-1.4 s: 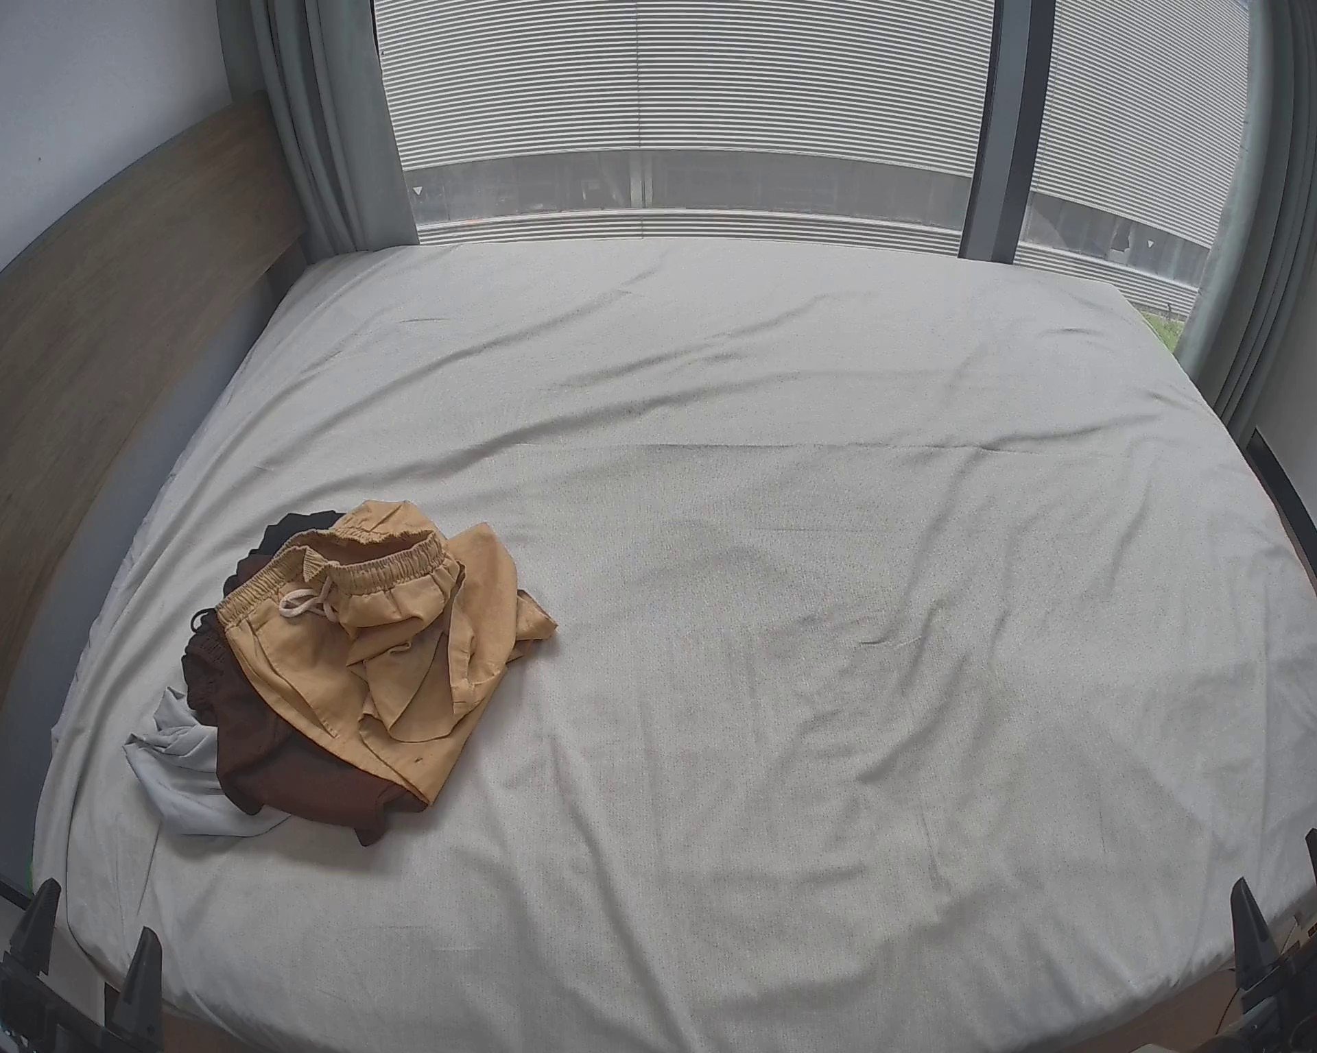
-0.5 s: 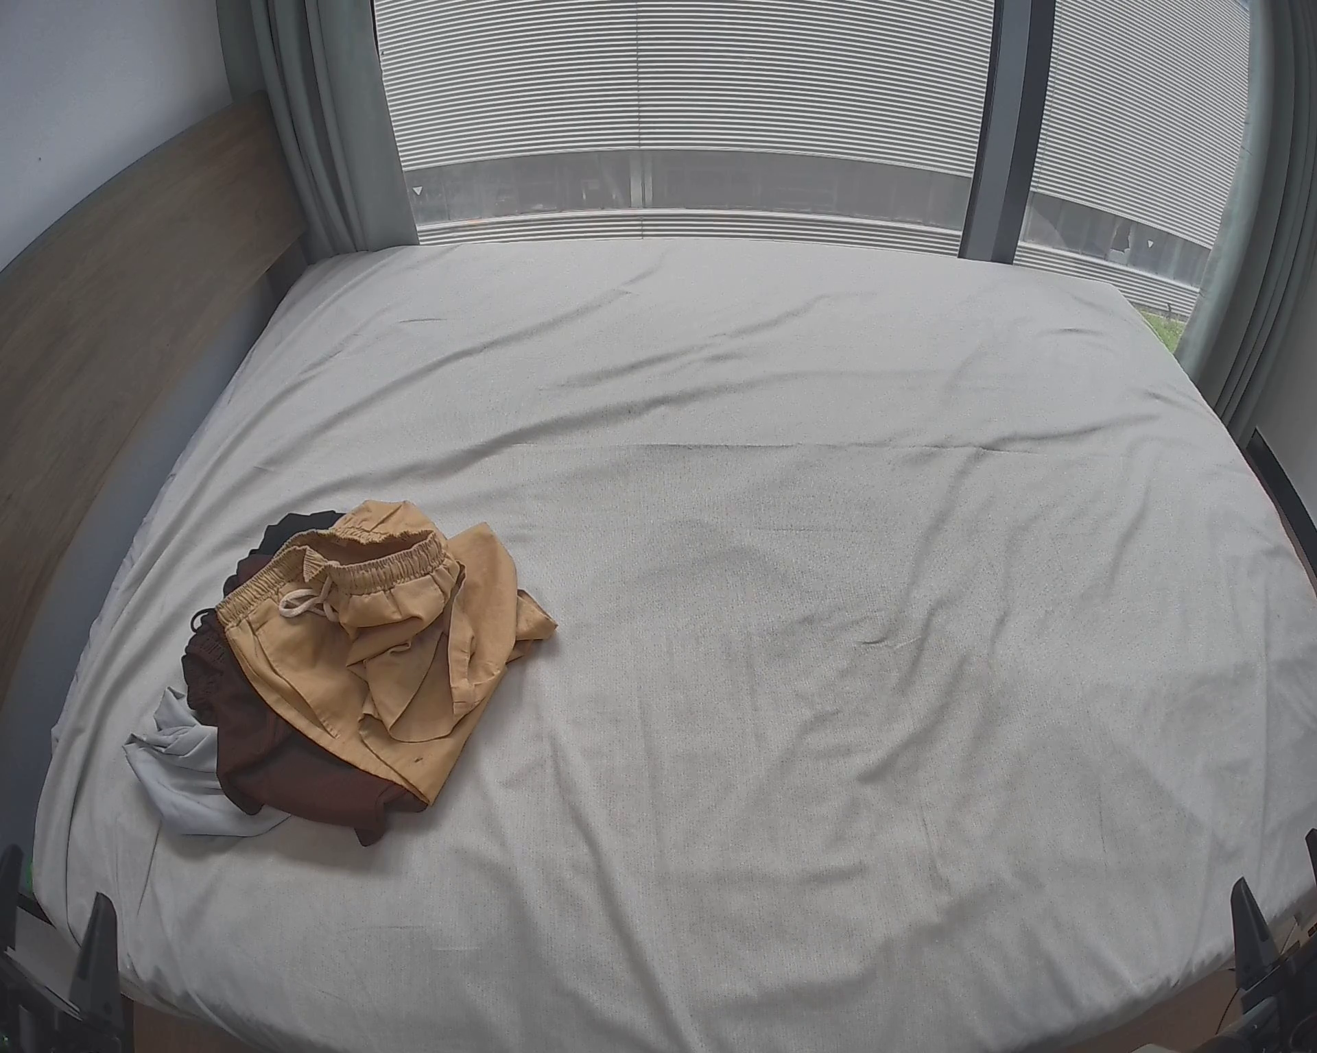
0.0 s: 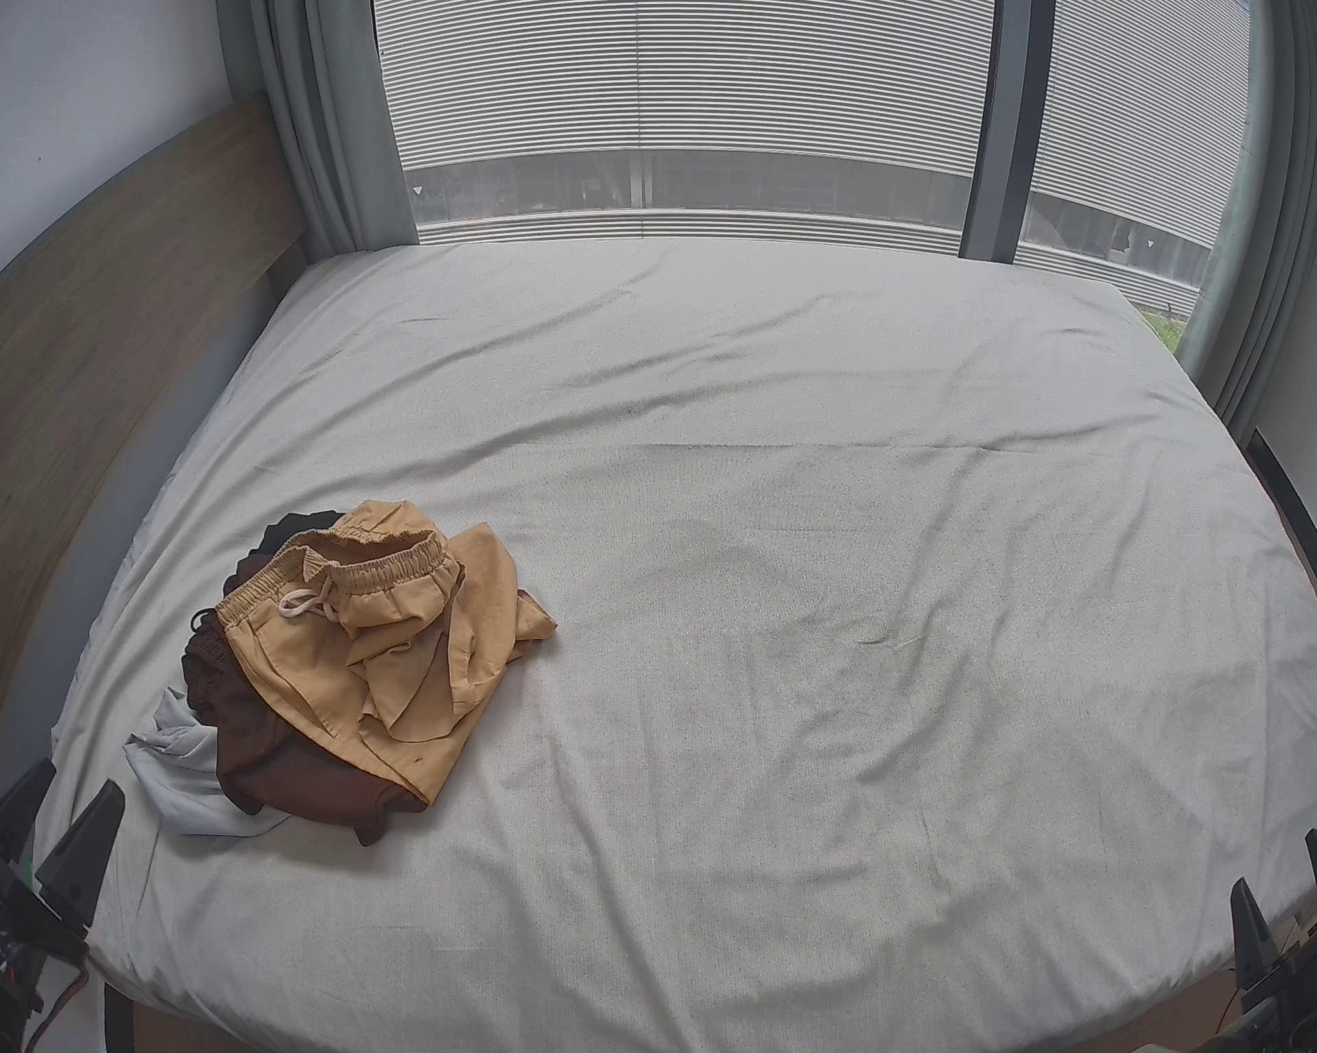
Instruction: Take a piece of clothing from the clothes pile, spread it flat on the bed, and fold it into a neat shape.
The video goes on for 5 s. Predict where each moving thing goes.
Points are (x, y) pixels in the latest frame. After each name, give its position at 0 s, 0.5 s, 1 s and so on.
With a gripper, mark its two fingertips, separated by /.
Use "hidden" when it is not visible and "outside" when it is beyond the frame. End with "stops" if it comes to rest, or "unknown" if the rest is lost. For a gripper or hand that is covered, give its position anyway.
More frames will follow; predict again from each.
robot's left gripper: (49, 762)/(111, 789) (97, 678)/(164, 679) (165, 577)/(248, 557) (224, 533)/(309, 508) (277, 517)/(361, 496) (321, 514)/(401, 494) (364, 526)/(441, 509) (397, 540)/(473, 526) (353, 585)/(426, 577) (375, 555)/(448, 548) (399, 565)/(473, 560)

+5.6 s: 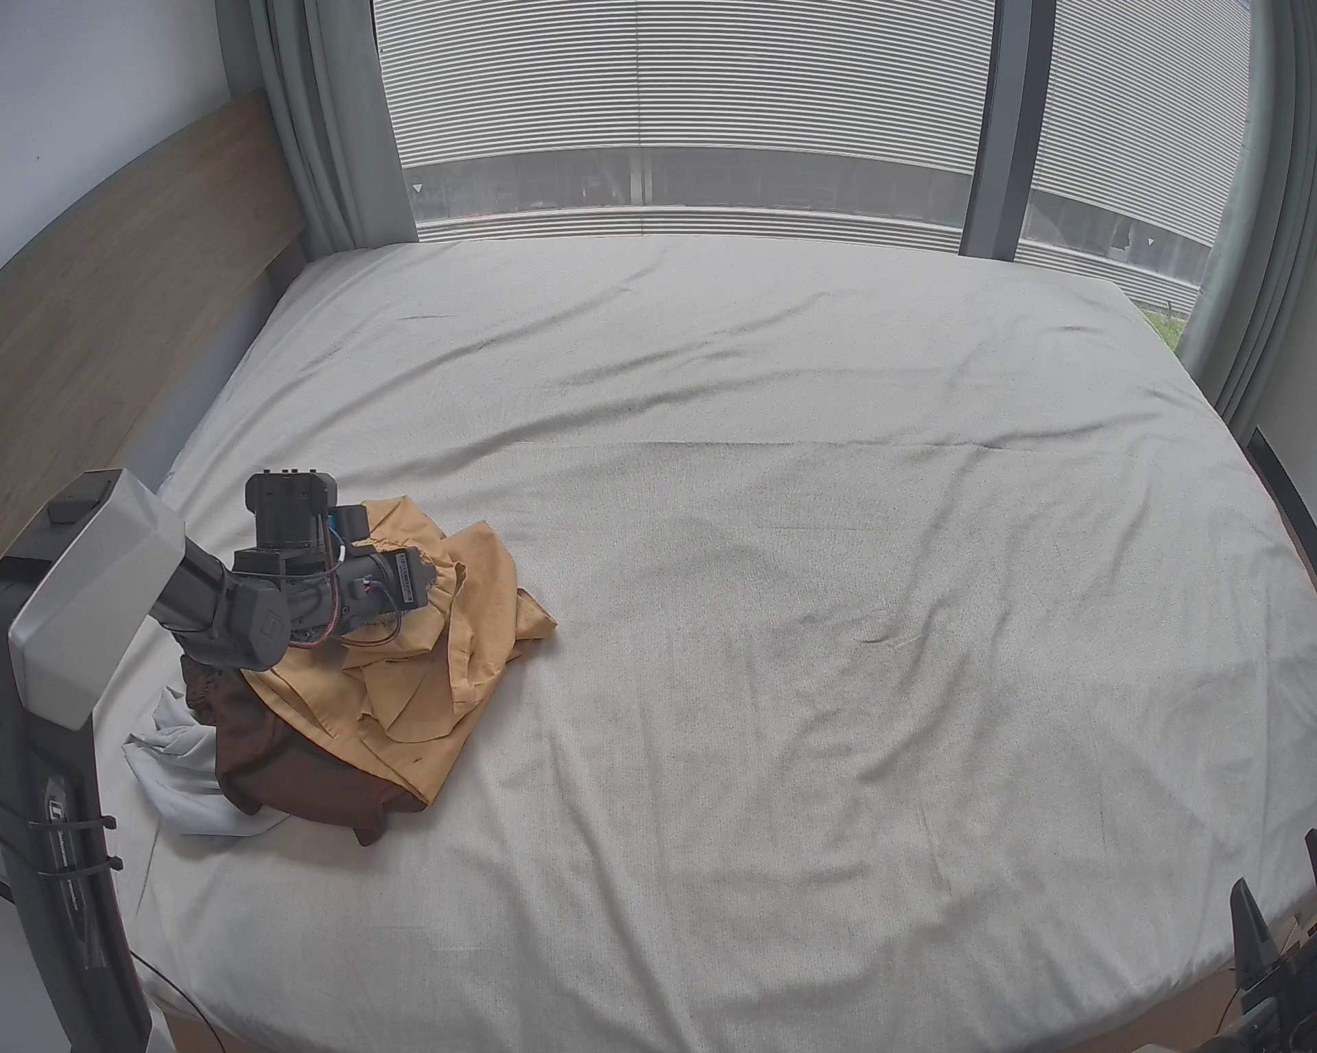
robot's left gripper: (427, 569)/(432, 569) (345, 590)/(349, 588) (325, 598)/(335, 592) (334, 602)/(397, 576) (362, 595)/(374, 591) (369, 549)/(372, 548) (373, 552)/(376, 550) (358, 587)/(421, 575) (364, 574)/(428, 563) (378, 602)/(442, 601) (404, 606)/(408, 606)

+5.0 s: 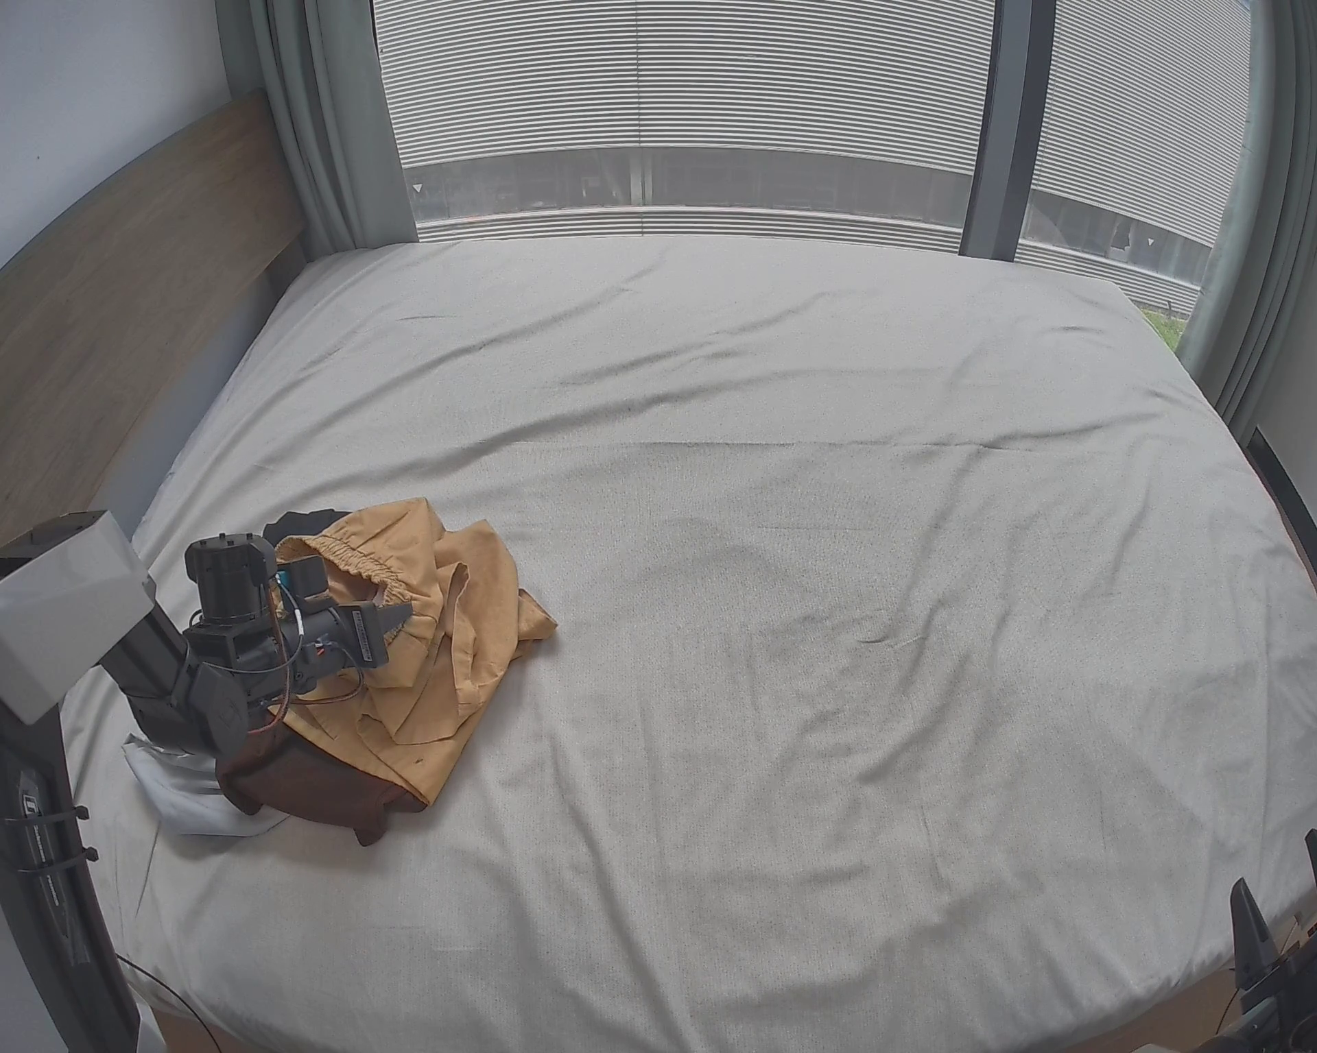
tan drawstring shorts: (387, 633) (387, 633) (389, 628) (402, 624) (440, 612) (496, 588) (549, 578) (637, 568) (739, 560) (801, 558) (823, 566)
robot's left gripper: (404, 606)/(408, 606) (401, 606)/(405, 606) (405, 507)/(408, 504) (412, 462)/(414, 457) (422, 397)/(423, 391) (440, 290)/(438, 282) (519, 255)/(516, 247) (634, 233)/(632, 223) (789, 206)/(787, 196) (856, 211)/(854, 201) (897, 225)/(895, 215)

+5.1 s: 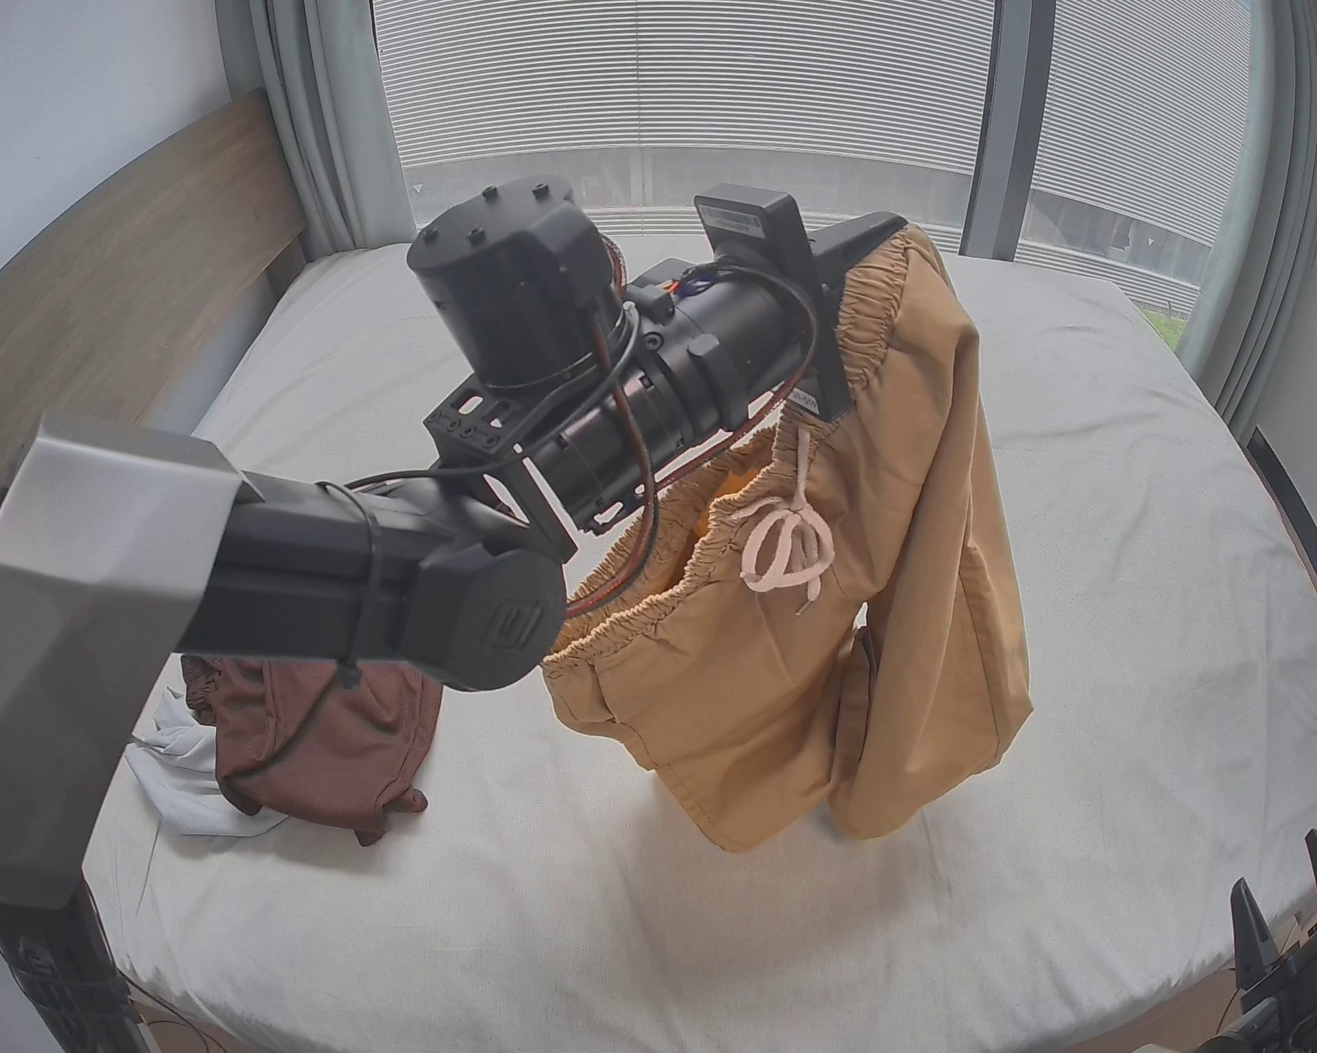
tan drawstring shorts: (827, 568) (757, 572) (724, 588) (700, 601) (682, 618) (666, 628) (657, 630) stops
robot's left gripper: (894, 227)/(892, 217) (748, 268)/(748, 260) (658, 341)/(658, 334) (581, 383)/(583, 377) (521, 452)/(522, 447) (472, 462)/(472, 457) (458, 475)/(459, 470) (452, 480)/(453, 475) (451, 480)/(451, 475) (449, 479)/(450, 475) (440, 475)/(441, 471)
robot's right gripper: (1245, 875)/(1312, 830) (1245, 875)/(1312, 830) (1245, 875)/(1312, 830) (1245, 875)/(1312, 829) (1245, 875)/(1313, 829) (1245, 875)/(1313, 829) (1245, 875)/(1312, 829) (1249, 871)/(1314, 830) outside (1245, 454)/(1269, 494) (1062, 503)/(1108, 541)

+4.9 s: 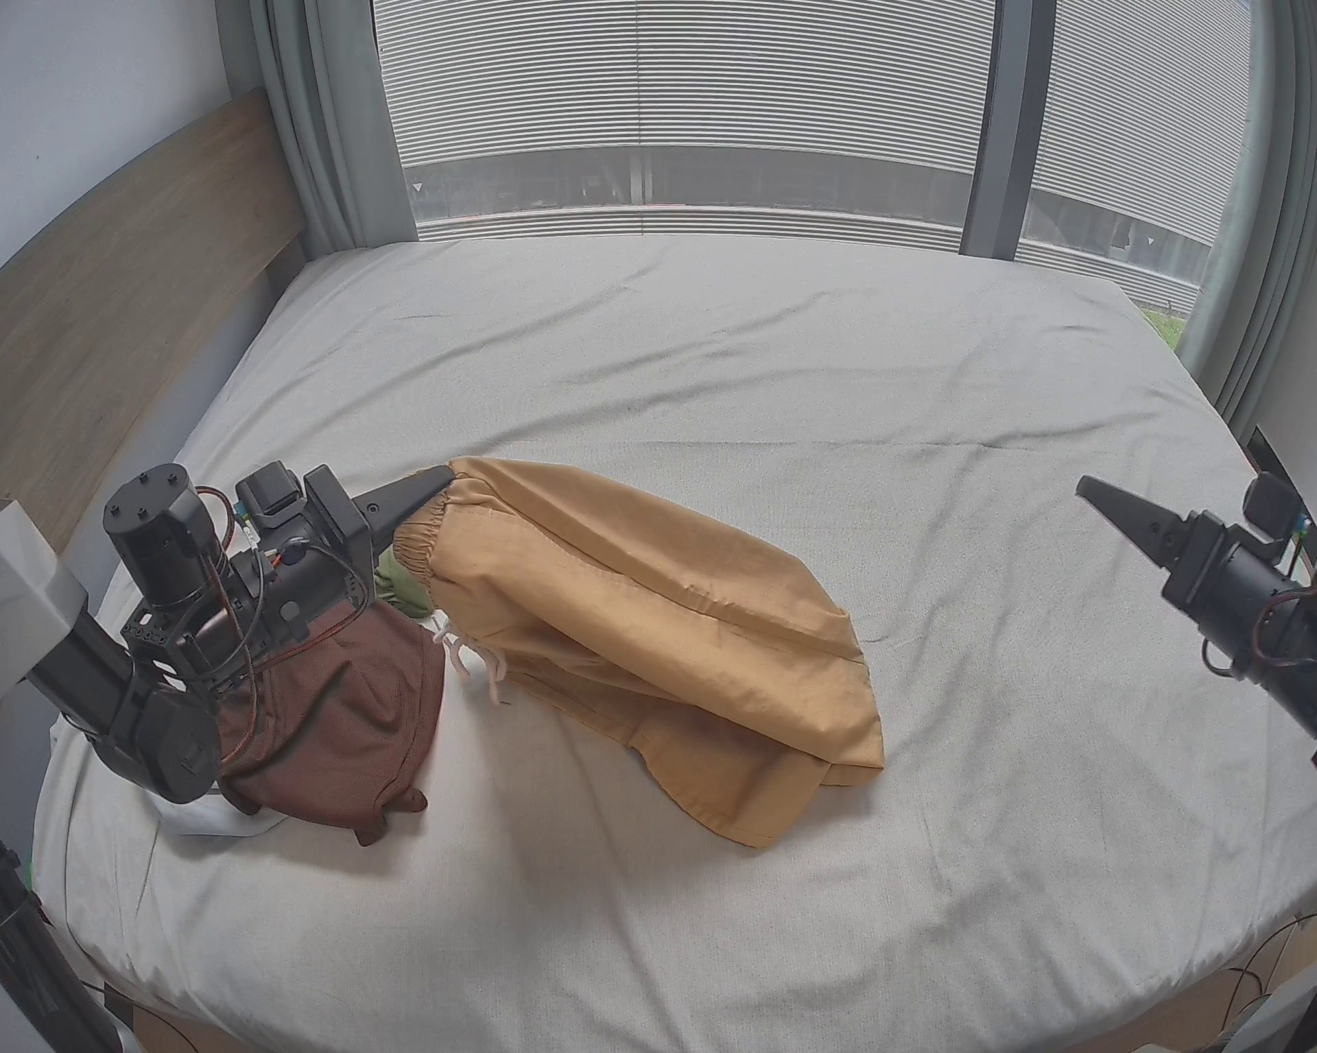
tan drawstring shorts: (652, 631) (642, 627) (638, 627) (638, 627) (638, 627) (641, 626) (649, 630) (666, 646) (665, 669) stops
robot's left gripper: (444, 477)/(445, 473) (427, 470)/(428, 465) (423, 468)/(424, 464) (425, 469)/(426, 465) (424, 465)/(425, 462) (432, 466)/(433, 462) (438, 469)/(439, 465) (471, 523)/(472, 519) (475, 549)/(476, 545) (468, 544)/(469, 540) (466, 538)/(467, 534)
robot's right gripper: (1086, 479)/(1131, 516) (986, 589)/(1030, 628) (894, 685)/(931, 733) (862, 713)/(899, 763) (844, 709)/(879, 763) (844, 704)/(868, 739) (865, 717)/(867, 720) (913, 664)/(914, 667) (879, 756)/(881, 757) (858, 757)/(910, 779) (862, 694)/(910, 727)

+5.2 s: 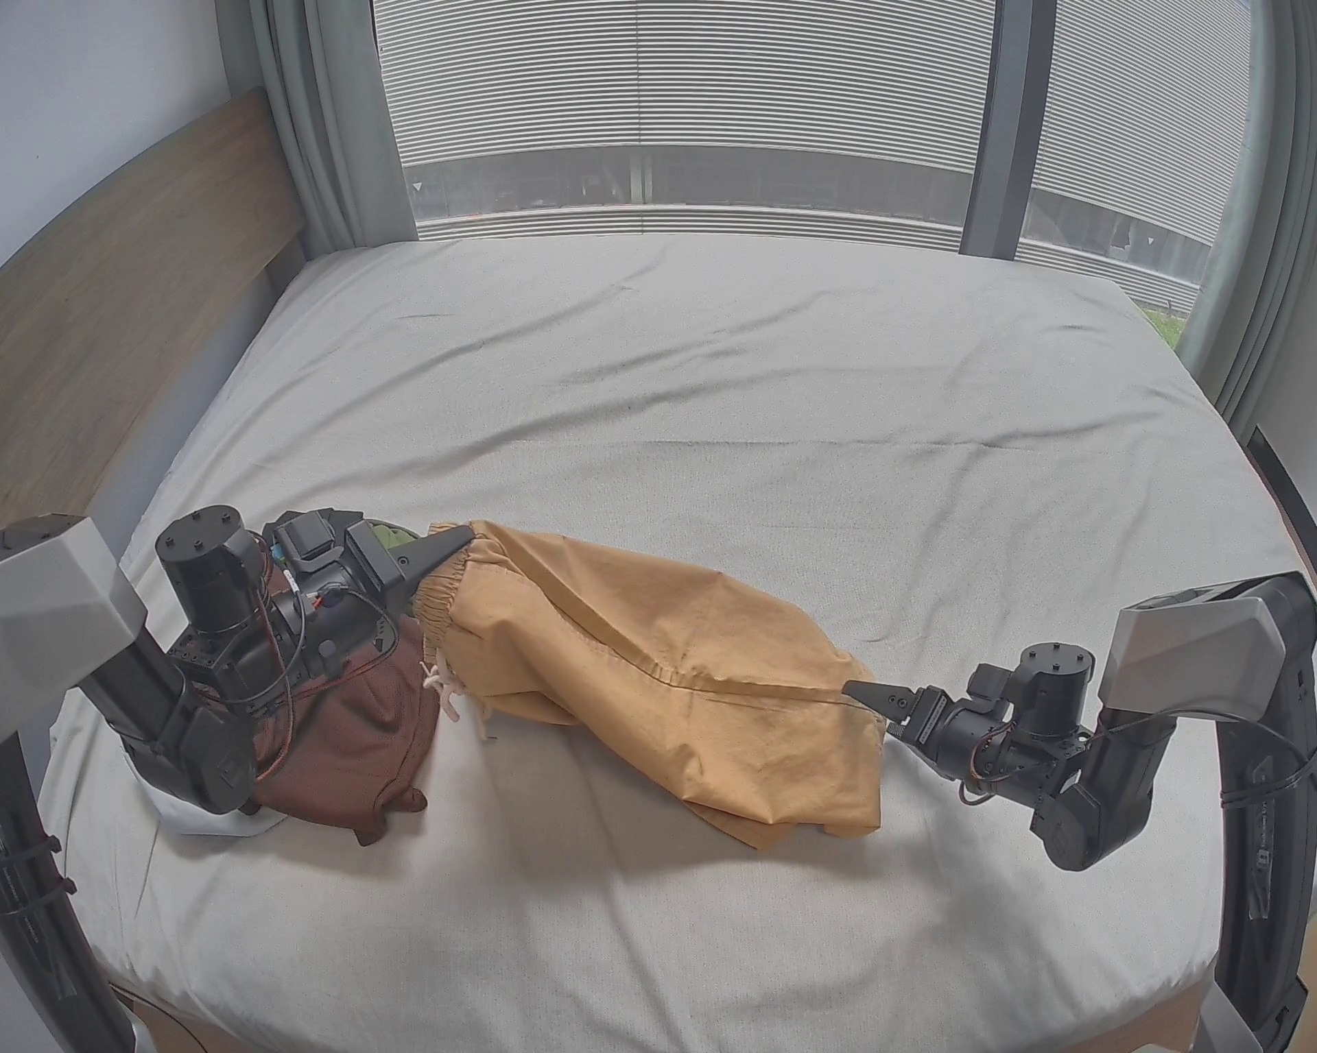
tan drawstring shorts: (658, 677) (660, 677) (659, 678) (658, 679) (658, 679) (662, 679) (663, 679) (670, 668) (679, 655) (688, 642) (698, 631)
robot's right gripper: (850, 683)/(893, 721) (849, 666)/(881, 709) (852, 667)/(879, 709) (821, 680)/(850, 718) (827, 686)/(856, 723) (835, 668)/(863, 706) (808, 681)/(838, 716) (815, 670)/(838, 697) (830, 688)/(832, 689) (875, 609)/(876, 611) (940, 536)/(941, 539)

